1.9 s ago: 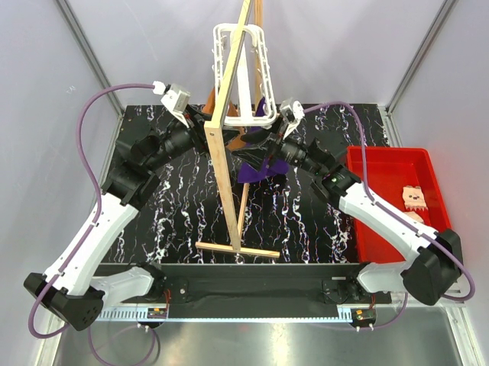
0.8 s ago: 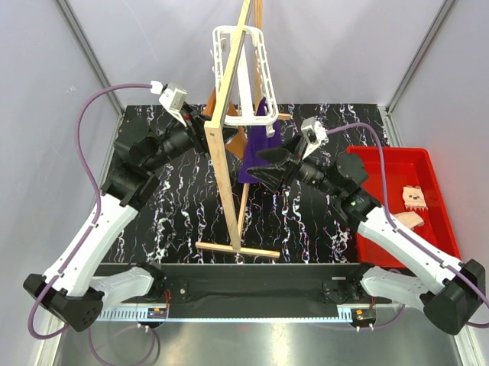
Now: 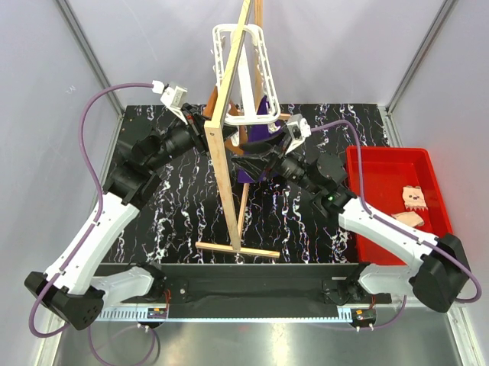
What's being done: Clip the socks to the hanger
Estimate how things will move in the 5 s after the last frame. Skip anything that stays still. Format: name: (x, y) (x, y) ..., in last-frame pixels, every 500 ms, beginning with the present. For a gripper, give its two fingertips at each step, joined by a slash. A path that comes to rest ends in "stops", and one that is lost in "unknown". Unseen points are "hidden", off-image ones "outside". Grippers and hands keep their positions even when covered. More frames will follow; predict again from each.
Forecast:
robot's left gripper: (233, 124)/(236, 126) (233, 124)/(236, 126) (213, 132)/(226, 140) (222, 127)/(226, 137) (229, 124)/(229, 136) (228, 122)/(227, 132) (229, 122)/(228, 133) (231, 124)/(230, 131) stops
robot's right gripper: (232, 156)/(241, 145) (231, 140)/(233, 138) (231, 141)/(231, 141) (229, 143)/(229, 143) (228, 144)/(228, 144) (228, 144)/(228, 144) (228, 144)/(228, 144) (227, 144)/(227, 144) (226, 145)/(227, 144) (231, 155)/(242, 144) (273, 175)/(287, 171)

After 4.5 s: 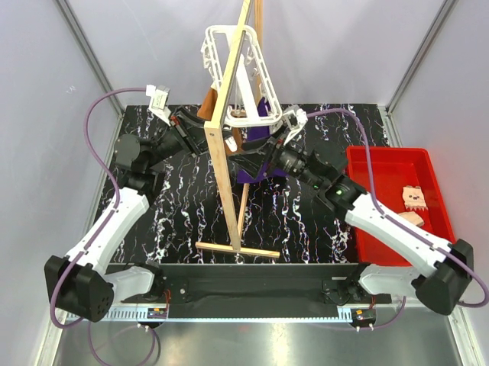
red sock with beige cuff: (416, 209) (416, 209) hidden hidden hidden (415, 207) hidden hidden hidden (258, 181) (257, 167)
red sock with beige cuff: (406, 227) hidden hidden (406, 227) (406, 227) (406, 227) (400, 221) (391, 209) hidden hidden hidden
robot's right gripper: (231, 155)/(242, 144) (273, 175)/(287, 171) (371, 161)/(385, 171) (398, 187)/(408, 202) (414, 194)/(422, 208) (412, 196)/(419, 209) (411, 200)/(413, 205) (402, 184)/(402, 184) (372, 145)/(372, 145) (279, 178)/(279, 178) (264, 156)/(264, 156)

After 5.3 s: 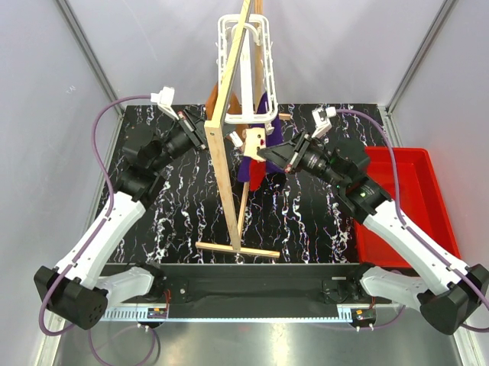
red sock with beige cuff: (256, 158) (252, 161) (247, 163) (243, 163) (236, 160) stops
robot's left gripper: (232, 126)/(234, 125) (235, 127)/(236, 126) (238, 127)/(239, 127) (229, 131)/(237, 128) (212, 138)/(227, 134) (195, 150)/(207, 150) (232, 154)/(237, 155) (237, 147)/(243, 148) (244, 150)/(250, 152) (244, 141)/(252, 143) (252, 137)/(263, 142)
robot's right gripper: (260, 151)/(260, 151) (254, 155)/(254, 155) (250, 152)/(250, 152) (246, 151)/(246, 151) (242, 162)/(256, 162) (283, 170)/(296, 166) (274, 140)/(287, 132) (257, 138)/(265, 129) (257, 142)/(261, 137) (257, 143)/(259, 141) (259, 148)/(261, 146)

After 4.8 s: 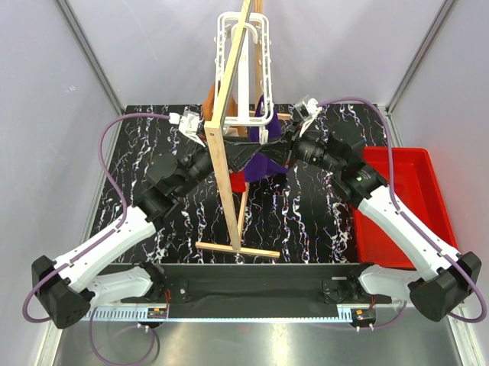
red sock with beige cuff: (379, 194) hidden hidden hidden hidden (379, 194) (379, 194) (379, 194) (379, 194) (383, 192) (358, 162)
robot's left gripper: (249, 139)/(259, 143) (254, 134)/(266, 139) (259, 131)/(268, 134) (258, 126)/(265, 128) (262, 126)/(262, 126) (259, 126)/(259, 126) (257, 126)/(257, 126) (257, 127)/(257, 127) stops
robot's right gripper: (258, 147)/(260, 145) (259, 149)/(261, 147) (258, 150)/(260, 148) (258, 150)/(260, 148) (257, 152)/(263, 146) (295, 157)/(315, 158) (393, 147)/(411, 163) (383, 177)/(392, 190) (370, 191)/(378, 203) (379, 197)/(379, 197) (383, 153)/(383, 153)

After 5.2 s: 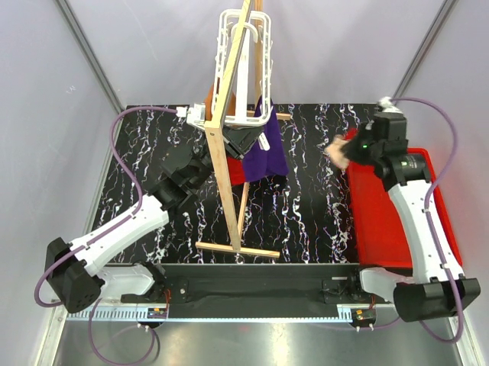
red sock with beige cuff: (233, 159) (228, 160) (234, 159) (231, 162) (231, 162) (230, 163) (231, 163) (231, 160) (213, 169) (192, 180) (192, 189)
red sock with beige cuff: (344, 147) (269, 171) (263, 163) (264, 163) (264, 160) (265, 157) (266, 156) (266, 157) (242, 178) (215, 202) (229, 192)
white clip hanger: (242, 69) (242, 72) (242, 72) (243, 72) (243, 72) (243, 72) (243, 72) (245, 72) (238, 85) (229, 99) (223, 99)
wooden rack: (233, 133) (233, 133) (233, 133) (233, 133) (233, 133) (233, 133) (233, 133) (233, 133) (228, 137) (223, 142) (210, 143)
purple socks: (264, 146) (263, 146) (263, 146) (264, 146) (264, 146) (264, 146) (264, 146) (264, 146) (256, 160) (247, 177) (248, 175)
brown socks: (225, 117) (225, 120) (225, 120) (225, 120) (225, 120) (225, 120) (225, 119) (228, 118) (222, 128) (214, 140) (223, 126)
robot's left gripper: (260, 127)/(261, 127) (259, 128)/(259, 128) (259, 128)/(259, 128) (259, 129)/(260, 129) (260, 129)/(260, 129) (260, 129)/(260, 129) (261, 129)/(262, 129) (257, 133)/(271, 136) (236, 144)/(254, 152) (210, 157)/(230, 164) (214, 166)/(232, 170)
robot's right gripper: (345, 149)/(345, 149) (279, 173)/(279, 173) (270, 163)/(270, 163) (267, 161)/(267, 161) (266, 157)/(266, 157) (268, 153)/(268, 153) (269, 153)/(269, 153) (267, 151)/(268, 151) (264, 156)/(281, 152) (272, 175)/(293, 172) (272, 176)/(293, 173)

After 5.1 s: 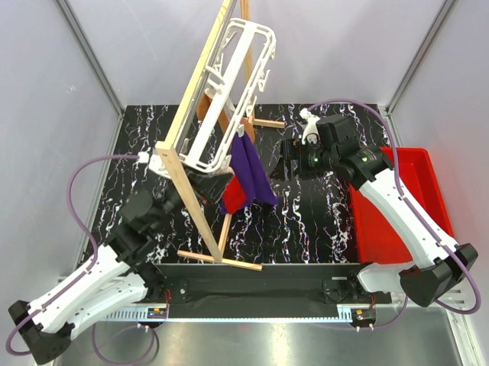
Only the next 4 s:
red sock with beige cuff: (193, 191) (195, 191) (195, 180) (194, 169) (196, 145) (194, 144) (192, 147) (199, 142) (209, 154)
red sock with beige cuff: (231, 191) (208, 215) (211, 201) (214, 187) (218, 154) (208, 147) (199, 153) (223, 157) (249, 155)
white clip hanger: (222, 98) (230, 96) (234, 88) (237, 79) (244, 64) (239, 61) (233, 64) (230, 67) (227, 70)
purple socks: (248, 175) (244, 181) (244, 175) (245, 169) (248, 151) (246, 145) (243, 146) (247, 143) (249, 145)
brown socks: (225, 124) (209, 134) (214, 127) (220, 120) (247, 104) (241, 102) (224, 105) (232, 103) (208, 122)
robot's left gripper: (214, 167)/(231, 172) (219, 165)/(237, 173) (219, 160)/(238, 169) (217, 154)/(238, 164) (164, 155)/(191, 150) (147, 181)/(171, 169) (158, 196)/(183, 184) (173, 216)/(190, 203) (189, 212)/(194, 199)
robot's right gripper: (272, 176)/(293, 173) (249, 132)/(260, 131) (228, 129)/(235, 131) (229, 114)/(229, 114) (244, 88)/(244, 89) (245, 99)/(258, 106) (278, 188)/(298, 190) (290, 208)/(304, 209) (304, 207)/(315, 212)

